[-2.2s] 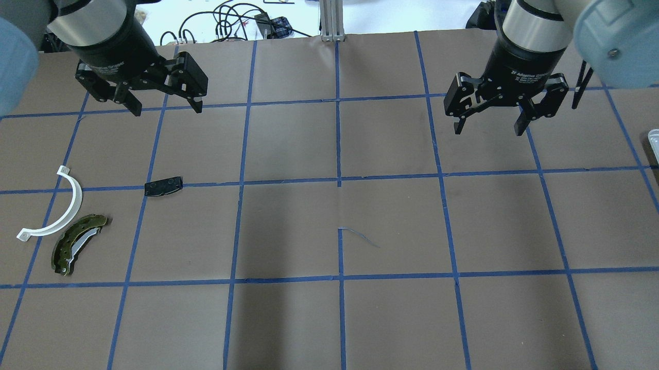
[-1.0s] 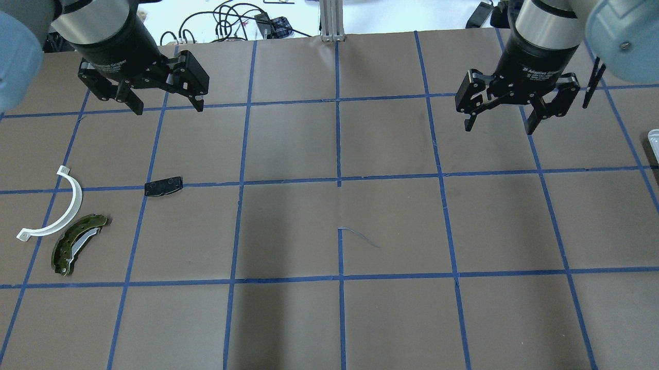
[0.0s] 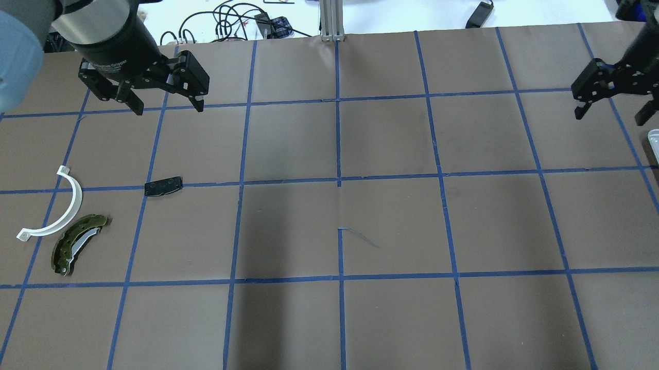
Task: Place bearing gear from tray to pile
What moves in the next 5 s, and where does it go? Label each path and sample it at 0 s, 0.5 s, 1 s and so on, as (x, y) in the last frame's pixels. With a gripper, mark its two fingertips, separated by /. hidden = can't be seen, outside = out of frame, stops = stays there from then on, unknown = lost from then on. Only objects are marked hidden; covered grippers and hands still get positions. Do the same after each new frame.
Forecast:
robot's right gripper: (580, 115)/(637, 120) (656, 121)/outside outside outside outside outside outside outside outside outside outside

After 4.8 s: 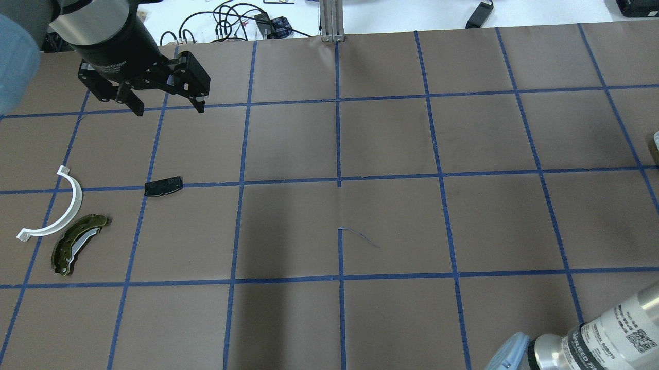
small black bearing gear: hidden hidden (517, 110) (423, 130) (342, 164) (320, 192) (314, 201) stops
robot's left gripper: (145, 111)/(201, 108) (145, 112)/(201, 108) (145, 112)/(201, 108) (145, 112)/(201, 108) (145, 113)/(201, 110) (145, 114)/(201, 111) (146, 116)/(201, 113) (156, 134)/(208, 131) (188, 169)/(231, 165) (219, 186)/(258, 181) (276, 202)/(313, 198)
robot's right gripper: outside (655, 140)/outside (539, 112)/(550, 113) (412, 125)/(423, 127) (337, 164)/(347, 166) (315, 194)/(324, 196) (304, 193)/(328, 197) (341, 147)/(378, 155) (429, 114)/(468, 120) (530, 107)/(572, 108) (629, 126)/outside

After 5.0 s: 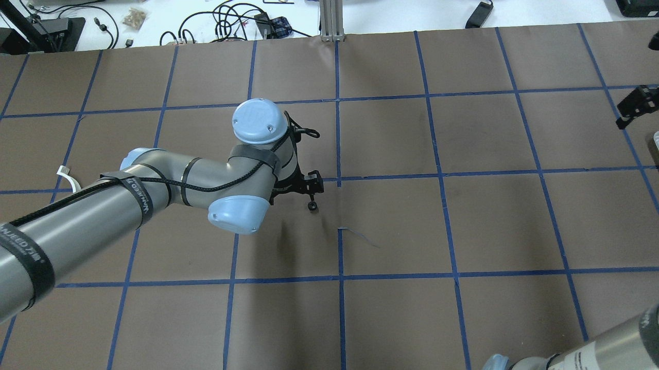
small black bearing gear: (312, 206) (312, 206) hidden hidden hidden hidden hidden hidden hidden (145, 221) (145, 221)
small black bearing gear: hidden hidden hidden hidden hidden hidden hidden hidden hidden (580, 139) (472, 147)
robot's left gripper: (273, 200)/(310, 196) (293, 212)/(328, 209) (296, 205)/(329, 202) (301, 207)/(323, 205) (300, 199)/(311, 198) (252, 186)/(264, 186) (181, 189)/(193, 190) (145, 209)/(156, 210) (140, 217)/(152, 218) (130, 211)/(160, 215) (130, 179)/(169, 183)
robot's right gripper: (621, 123)/outside outside outside outside outside outside outside outside outside (583, 124)/(594, 124) (461, 134)/(473, 136)

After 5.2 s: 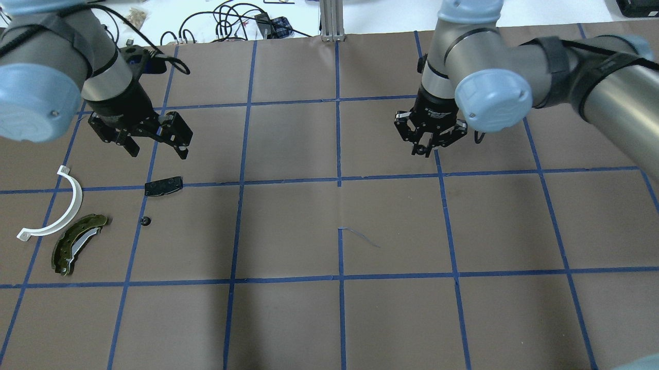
small black bearing gear: (421, 150) (371, 177) (334, 202) (321, 212) (319, 213) (319, 213) (319, 213) (319, 213) (319, 213) (309, 209) (288, 199)
robot's left gripper: (138, 156)/(183, 158) (161, 130)/(216, 127) (165, 130)/(222, 127) (165, 127)/(220, 127) (164, 125)/(219, 127) (184, 144)/(233, 145) (226, 184)/(265, 183) (264, 203)/(301, 200) (296, 208)/(332, 204) (305, 212)/(332, 210) (312, 209)/(323, 208)
robot's right gripper: (419, 150)/(430, 152) (362, 180)/(372, 182) (326, 207)/(336, 209) (316, 210)/(327, 213) (313, 192)/(349, 200) (387, 163)/(430, 166) (448, 142)/(497, 143) (468, 130)/(520, 129) (475, 125)/(530, 125) (463, 129)/(518, 129) (464, 129)/(519, 129)

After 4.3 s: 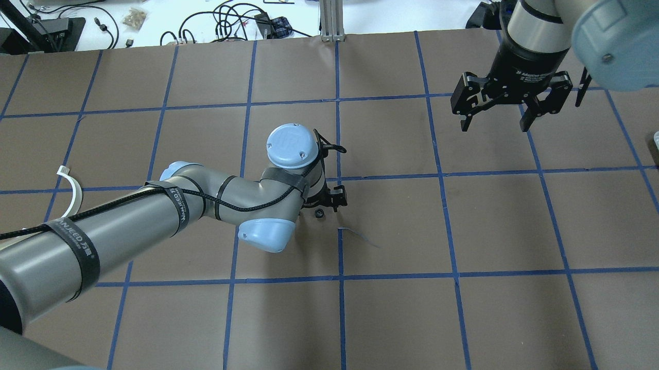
small black bearing gear: (319, 213) (298, 204) (276, 195) (238, 192) (184, 196) (132, 201) (130, 206) (135, 216) stops
robot's left gripper: (300, 211)/(335, 207) (311, 213)/(326, 212) (300, 199)/(310, 198) (223, 186)/(232, 186) (155, 192)/(165, 194) (129, 201)/(138, 203) (126, 207)/(135, 209) (119, 206)/(141, 210) (110, 174)/(148, 179) (106, 142)/(154, 143) (108, 139)/(161, 140)

